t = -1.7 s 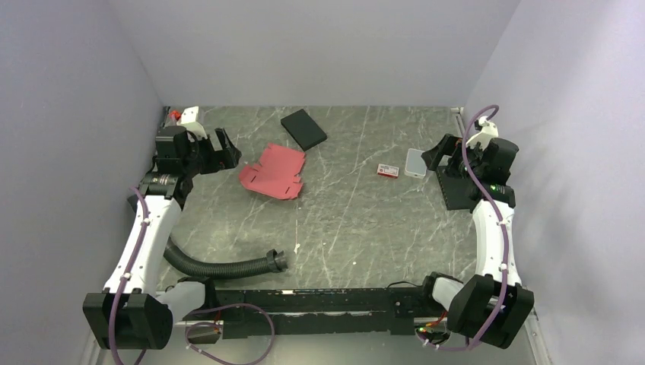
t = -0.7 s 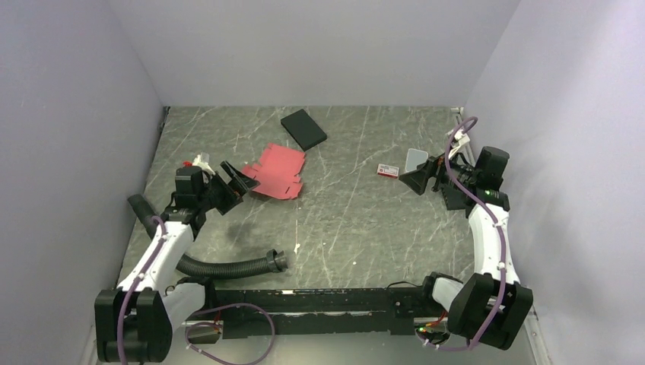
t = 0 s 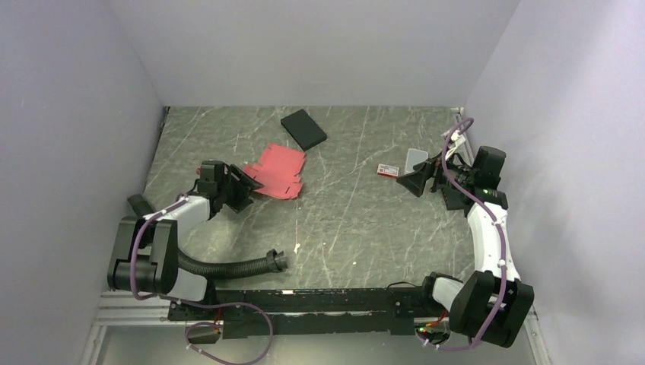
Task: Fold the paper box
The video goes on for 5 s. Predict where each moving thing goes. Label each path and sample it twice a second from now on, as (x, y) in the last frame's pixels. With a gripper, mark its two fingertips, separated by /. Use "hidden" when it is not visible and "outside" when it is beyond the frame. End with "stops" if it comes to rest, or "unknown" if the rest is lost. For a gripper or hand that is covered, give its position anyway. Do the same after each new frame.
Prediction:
red paper box blank: (274, 172) (276, 172) (281, 171) (288, 165) (317, 170) (345, 189) (354, 193) (357, 204) (358, 215) (357, 215) (358, 204)
robot's left gripper: (252, 200)/(262, 186) (258, 189)/(261, 184) (259, 191)/(261, 187) (259, 183)/(259, 183) (285, 174)/(285, 174) (313, 188)/(313, 188) (319, 186)/(319, 186) (328, 191)/(328, 191) (329, 199)/(329, 199) (330, 200)/(330, 200) (291, 181)/(308, 186)
robot's right gripper: (398, 178)/(414, 167) (397, 178)/(412, 167) (396, 179)/(412, 167) (395, 182)/(410, 169) (384, 189)/(396, 172) (382, 187)/(393, 172) (381, 189)/(393, 169) (363, 180)/(369, 154) (351, 191)/(353, 176) (354, 181)/(354, 181) (369, 168)/(369, 168)

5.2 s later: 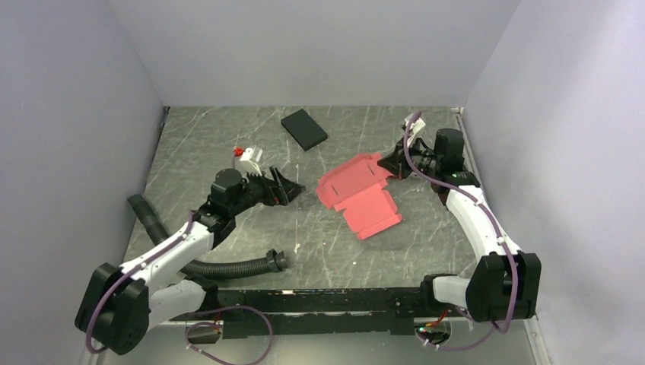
red paper box blank: (360, 195) (356, 189) (351, 187) (346, 184) (348, 193) (349, 206) (347, 205) (345, 205) (345, 210) (345, 219) (346, 225)
robot's left gripper: (286, 185)/(304, 186) (302, 193)/(312, 188) (313, 186)/(320, 183) (317, 182)/(317, 182) (317, 179)/(317, 179) (320, 185)/(320, 185) (318, 183)/(318, 183) (317, 183)/(317, 183) (312, 184)/(315, 186) (295, 178)/(305, 184) (317, 184)/(323, 192)
robot's right gripper: (378, 162)/(378, 161) (379, 157)/(380, 157) (379, 157)/(379, 156) (378, 161)/(381, 158) (368, 179)/(378, 153) (362, 184)/(364, 158) (361, 184)/(362, 173) (360, 181)/(360, 179) (359, 182)/(359, 181) (362, 195)/(362, 195) (359, 198)/(359, 198)

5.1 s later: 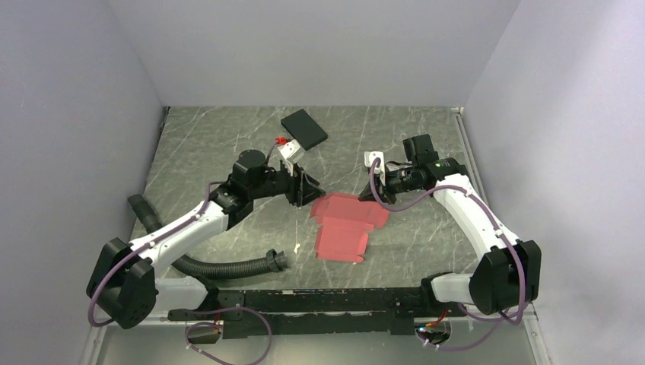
red paper box blank: (346, 226) (346, 227) (346, 227) (346, 228) (346, 229) (347, 230) (350, 240) stops
robot's left gripper: (318, 184)/(325, 192) (317, 181)/(323, 188) (321, 186)/(325, 192) (325, 192)/(329, 198) (331, 190)/(335, 196) (330, 189)/(335, 197) (310, 174)/(318, 194) (324, 199)/(325, 216) (331, 207)/(330, 222) (336, 211)/(334, 225) (337, 212)/(337, 218)
robot's right gripper: (359, 198)/(359, 198) (358, 199)/(358, 199) (358, 199)/(358, 199) (358, 199)/(358, 199) (358, 200)/(358, 199) (358, 200)/(358, 200) (359, 210)/(358, 209) stops

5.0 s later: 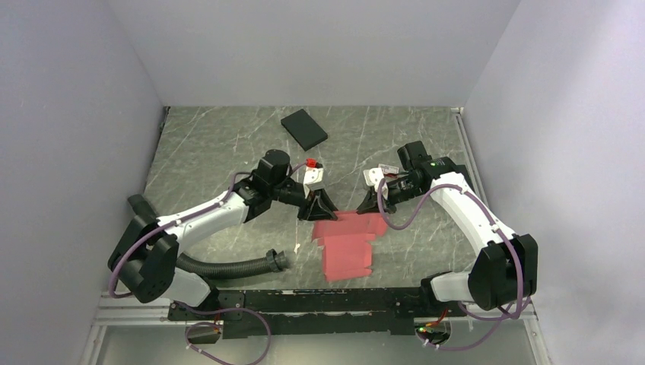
red paper box blank: (349, 242) (347, 238) (345, 234) (343, 233) (342, 233) (342, 233) (342, 233) (344, 232) (346, 228) (347, 220) (348, 207)
robot's left gripper: (338, 212)/(337, 218) (338, 210)/(338, 210) (337, 205)/(337, 205) (324, 186)/(328, 194) (311, 179)/(317, 191) (323, 193)/(326, 203) (327, 195)/(329, 203) (334, 201)/(334, 201) (325, 187)/(330, 196) (275, 191)/(293, 201) (293, 194)/(305, 202)
robot's right gripper: (357, 212)/(357, 211) (357, 210)/(357, 210) (355, 204)/(355, 204) (354, 203)/(353, 203) (353, 203)/(353, 203) (353, 203)/(353, 203) (354, 204)/(354, 203) (354, 203)/(354, 203) (354, 203)/(354, 203) (367, 189)/(367, 189) (371, 181)/(371, 181)

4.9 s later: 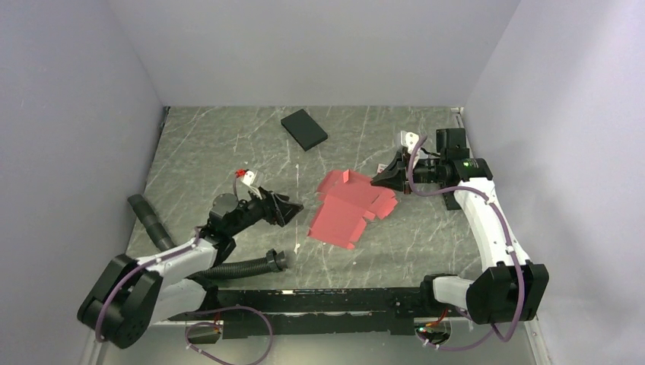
robot's left gripper: (288, 198)/(302, 205) (305, 190)/(313, 203) (311, 192)/(315, 202) (313, 190)/(317, 199) (320, 194)/(323, 203) (324, 197)/(327, 203) (323, 197)/(327, 203) (303, 192)/(307, 200) (315, 198)/(316, 202) (323, 198)/(324, 203) (327, 200)/(327, 202)

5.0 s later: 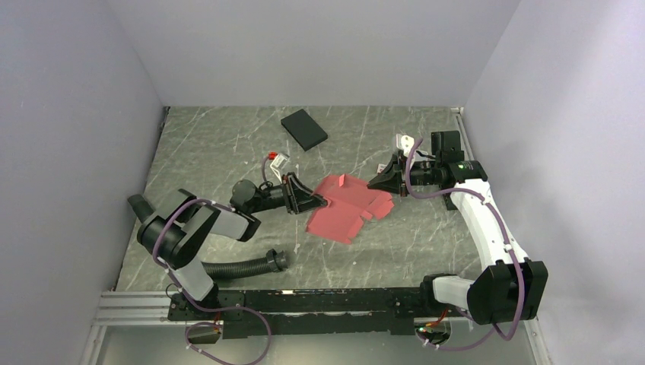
red paper box blank: (347, 206) (348, 204) (347, 205) (347, 207) (348, 216) (349, 226) (351, 236) (351, 235) (345, 221) (341, 221) (337, 228)
robot's left gripper: (327, 200)/(327, 202) (328, 201)/(328, 201) (327, 200)/(327, 200) (309, 197)/(314, 208) (289, 189)/(299, 197) (287, 186)/(297, 190) (292, 194)/(301, 197) (297, 201)/(305, 203) (300, 191)/(308, 193) (288, 184)/(297, 184) (297, 175)/(307, 187)
robot's right gripper: (367, 185)/(367, 184) (367, 183)/(367, 183) (366, 183)/(366, 183) (366, 183)/(366, 183) (366, 186)/(366, 185) (356, 197)/(356, 197) (353, 205)/(353, 205) (353, 207)/(353, 207) (351, 192)/(351, 192) (348, 193)/(348, 193) (340, 199)/(340, 199)

